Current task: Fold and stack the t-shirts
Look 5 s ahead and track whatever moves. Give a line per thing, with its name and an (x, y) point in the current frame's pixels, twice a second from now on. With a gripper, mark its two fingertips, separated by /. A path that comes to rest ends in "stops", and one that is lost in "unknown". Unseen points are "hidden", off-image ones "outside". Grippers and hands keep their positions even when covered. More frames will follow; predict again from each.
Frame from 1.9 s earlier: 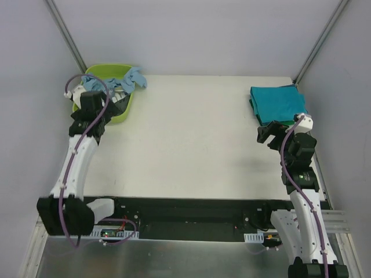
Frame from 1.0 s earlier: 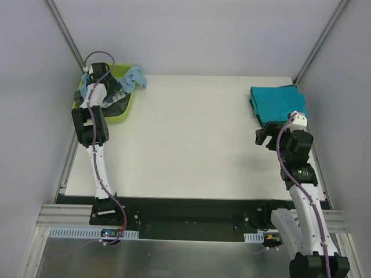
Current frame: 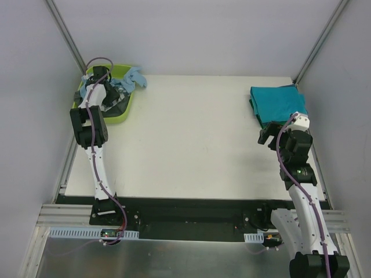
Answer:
light blue printed t-shirt: (110, 90) (110, 90) (110, 90) (110, 90) (112, 84) (133, 66) (202, 110) (209, 137) stops
robot's left gripper: (112, 105)/(117, 100) (114, 93)/(115, 92) (88, 42)/(110, 31) (112, 91)/(126, 81) (121, 82)/(121, 82) (130, 10)/(131, 10) (202, 41)/(202, 41) (156, 99)/(174, 94) (173, 156)/(189, 157) (187, 166)/(193, 166) (189, 158)/(189, 158)
robot's right gripper: (262, 130)/(282, 135) (262, 130)/(281, 135) (264, 130)/(285, 134) (261, 133)/(281, 138) (262, 133)/(282, 138) (258, 133)/(278, 136) (263, 134)/(282, 140) (249, 145)/(268, 151) (248, 153)/(267, 160) (248, 161)/(265, 170) (233, 169)/(250, 174)

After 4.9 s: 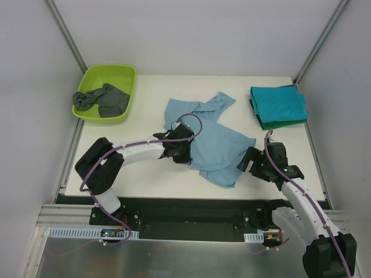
light blue printed t-shirt: (209, 137) (204, 136) (194, 131) (181, 123) (183, 100) (193, 83) (194, 99) (196, 125) (196, 127) (197, 131) (204, 136)
robot's left gripper: (190, 163)/(191, 163) (176, 141)/(176, 141) (156, 108)/(156, 108) (81, 56)/(82, 56) (122, 6)/(122, 6) (118, 40)/(119, 40) (138, 155)/(141, 154) (135, 145)/(152, 137) (150, 151)/(166, 144) (201, 178)/(215, 180) (175, 141)/(191, 139)
robot's right gripper: (238, 167)/(254, 174) (227, 171)/(232, 172) (250, 140)/(250, 140) (308, 90)/(308, 90) (276, 40)/(276, 40) (284, 53)/(284, 53) (262, 138)/(262, 138) (248, 141)/(269, 144) (218, 157)/(237, 158) (226, 135)/(243, 139) (222, 147)/(241, 147)

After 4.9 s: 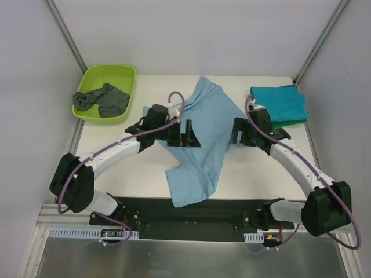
light blue printed t-shirt: (203, 136) (205, 136) (206, 134) (215, 133) (224, 133) (224, 133) (224, 133) (218, 138) (213, 142) (207, 130) (198, 114)
robot's left gripper: (187, 145)/(201, 145) (141, 123)/(159, 117) (138, 122)/(156, 116) (142, 143)/(159, 136) (144, 143)/(161, 137) (157, 139)/(167, 134) (163, 140)/(164, 139) (145, 151)/(146, 151) (145, 151)/(145, 151) (147, 137)/(147, 137) (133, 77)/(133, 77)
robot's right gripper: (231, 139)/(250, 141) (169, 178)/(185, 169) (176, 169)/(193, 165) (220, 148)/(236, 153) (233, 147)/(252, 150) (245, 169)/(263, 176) (235, 181)/(255, 184) (228, 191)/(247, 191) (223, 195)/(233, 195) (244, 173)/(244, 173) (282, 96)/(282, 96)

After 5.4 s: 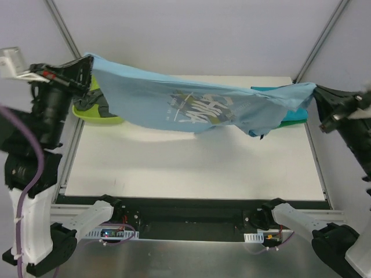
light blue printed t-shirt: (191, 101) (198, 133) (197, 152) (192, 152) (191, 149) (193, 144) (196, 138) stops
robot's left gripper: (91, 54)/(91, 54) (80, 46)/(80, 46) (128, 105)/(140, 102) (128, 111)/(147, 105) (134, 134)/(151, 127) (141, 129)/(157, 122) (145, 120)/(161, 113) (124, 142)/(141, 131) (114, 174)/(126, 163) (121, 163)/(123, 160) (120, 169)/(124, 165)
robot's right gripper: (314, 85)/(314, 85) (345, 57)/(345, 57) (237, 87)/(238, 86) (226, 99)/(242, 91) (224, 134)/(241, 134) (228, 123)/(244, 126) (228, 112)/(244, 114) (228, 122)/(247, 121) (236, 143)/(253, 146) (230, 155)/(247, 156) (234, 163)/(252, 165)

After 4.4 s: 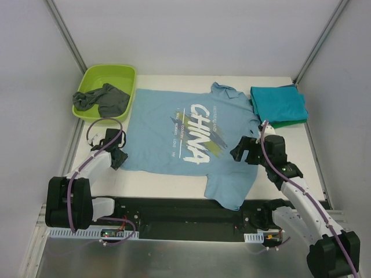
light blue printed t-shirt: (196, 138) (196, 138) (196, 138) (196, 138) (196, 138) (196, 138) (196, 135) (195, 128) (195, 122) stops
robot's left gripper: (119, 164)/(122, 161) (120, 168)/(124, 164) (124, 169)/(124, 168) (121, 165)/(122, 164) (121, 163)/(121, 163) (121, 163)/(122, 163) (122, 154)/(123, 154) (123, 142)/(123, 142) (125, 129)/(125, 129) (127, 120)/(127, 120) (124, 122)/(138, 109)
robot's right gripper: (231, 152)/(248, 153) (233, 162)/(252, 164) (234, 167)/(252, 169) (223, 191)/(239, 187) (226, 210)/(239, 205) (237, 208)/(237, 208) (242, 177)/(242, 177) (250, 136)/(250, 136) (251, 120)/(251, 120) (249, 122)/(249, 122) (238, 110)/(253, 110)

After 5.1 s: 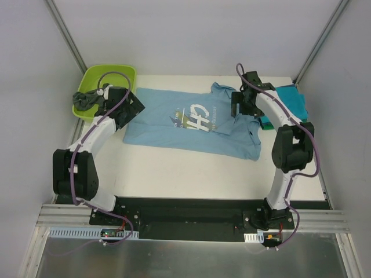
light blue printed t-shirt: (195, 120) (195, 120) (195, 120) (195, 121) (195, 121) (194, 125) (191, 150) stops
robot's left gripper: (128, 120)/(143, 108) (140, 134)/(155, 124) (140, 140)/(155, 130) (137, 140)/(153, 131) (138, 133)/(154, 124) (137, 144)/(153, 134) (131, 173)/(146, 161) (126, 150)/(142, 138) (131, 126)/(148, 116) (135, 128)/(152, 120) (133, 117)/(150, 111)
robot's right gripper: (236, 117)/(255, 117) (219, 126)/(234, 132) (214, 124)/(228, 132) (206, 97)/(218, 106) (223, 135)/(239, 142) (234, 150)/(251, 158) (238, 175)/(255, 183) (235, 141)/(252, 147) (220, 108)/(235, 112) (227, 111)/(243, 116) (224, 115)/(239, 111)

